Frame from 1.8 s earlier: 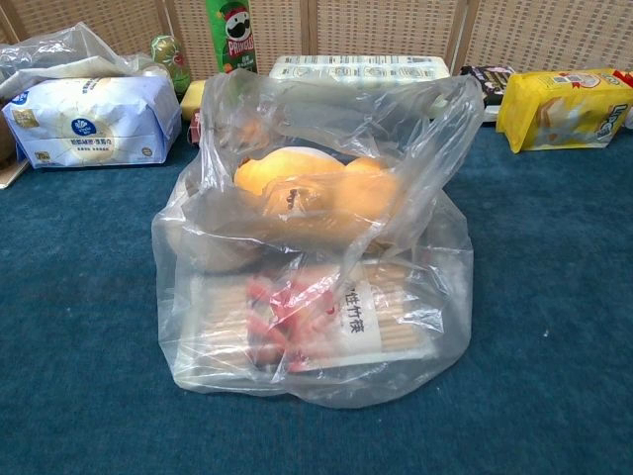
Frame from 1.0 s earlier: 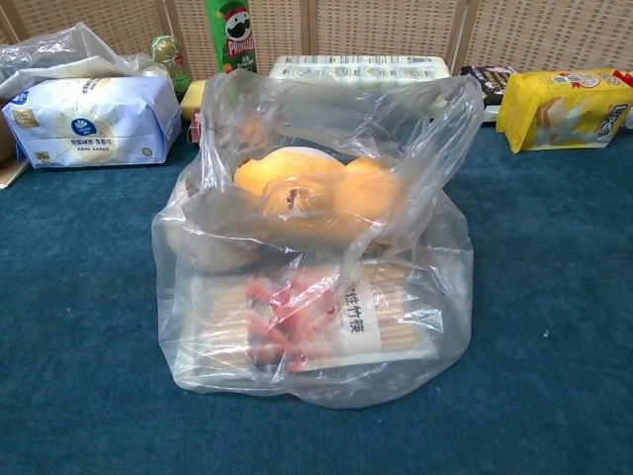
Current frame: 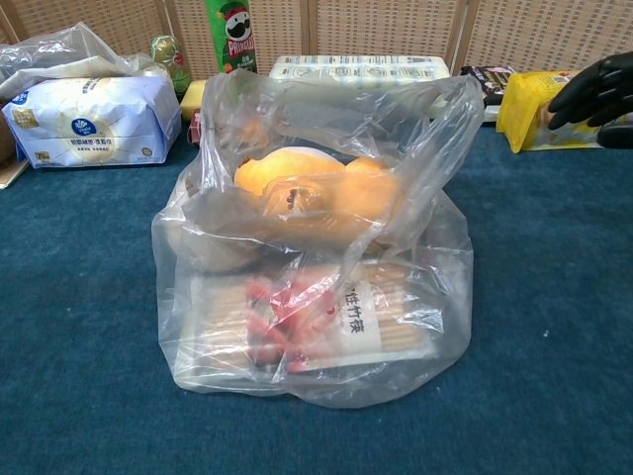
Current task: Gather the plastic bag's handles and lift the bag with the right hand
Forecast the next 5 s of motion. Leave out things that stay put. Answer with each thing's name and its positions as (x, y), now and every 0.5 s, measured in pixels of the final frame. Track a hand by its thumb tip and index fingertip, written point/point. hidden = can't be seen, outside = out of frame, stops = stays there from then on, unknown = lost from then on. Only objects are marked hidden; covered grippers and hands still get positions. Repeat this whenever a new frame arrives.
clear plastic bag: (315, 237) (315, 237) (314, 236) (314, 230) (313, 213) (321, 202) (327, 201) (327, 202) (328, 199) (328, 196) (328, 193)
right robot hand: (599, 138)/(550, 108) (496, 110)/(474, 83) (428, 38)/(392, 85) (368, 4)/(327, 17) (386, 0)/(342, 0) (421, 0)/(379, 0) (432, 0)/(392, 0) (440, 0)/(399, 0) (448, 0)/(406, 0) (450, 0)/(408, 0) (446, 0)/(402, 0)
left robot hand: outside outside outside outside outside outside outside outside (57, 32)/(84, 0) (150, 68)/(175, 0) (221, 54)/(235, 10)

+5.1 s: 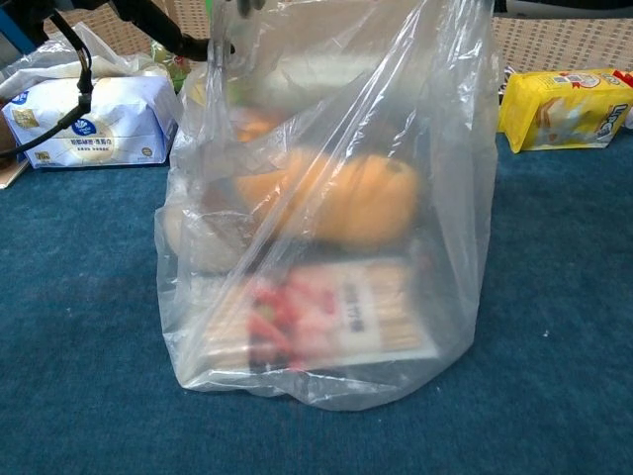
clear plastic bag: (327, 193) (311, 188) (317, 188) (321, 189) (326, 193) (328, 199) (328, 202) (324, 204) (324, 206) (327, 209) (329, 210)
round beige and brown item: (215, 229) (218, 226) (222, 226) (226, 226) (225, 226) (222, 226) (222, 226) (222, 226) (224, 226) stops
right robot hand: (445, 0)/(401, 0) (418, 0)/(376, 0) (403, 0)/(363, 0) (377, 0)/(337, 0) (346, 0)/(305, 0) (321, 0)/(279, 0) (305, 0)/(262, 0) (295, 0)/(250, 0) (287, 0)/(243, 0) (292, 0)/(250, 0) (308, 0)/(267, 0)

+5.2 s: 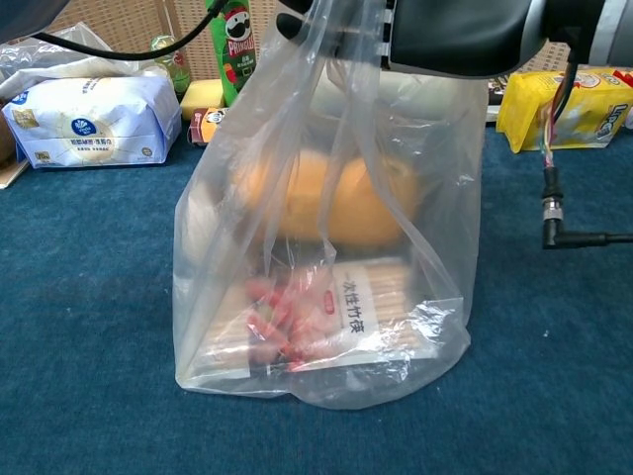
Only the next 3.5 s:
clear plastic bag: (329, 210) (330, 207) (330, 206) (332, 205) (337, 200) (355, 183) (390, 146) (439, 118)
orange plush toy: (326, 198) (326, 198) (326, 198) (326, 198) (327, 199) (336, 202) (391, 189) (461, 182)
pack of bamboo chopsticks: (310, 319) (310, 319) (310, 319) (310, 319) (311, 318) (318, 310) (359, 269) (400, 234)
round beige and brown item: (228, 225) (228, 225) (228, 225) (228, 225) (229, 224) (240, 219) (300, 192) (370, 161)
right robot hand: (316, 0)/(277, 0) (335, 0)/(301, 0) (344, 0)/(315, 0) (352, 0)/(329, 0) (373, 0)/(355, 0) (391, 0)/(374, 0) outside outside

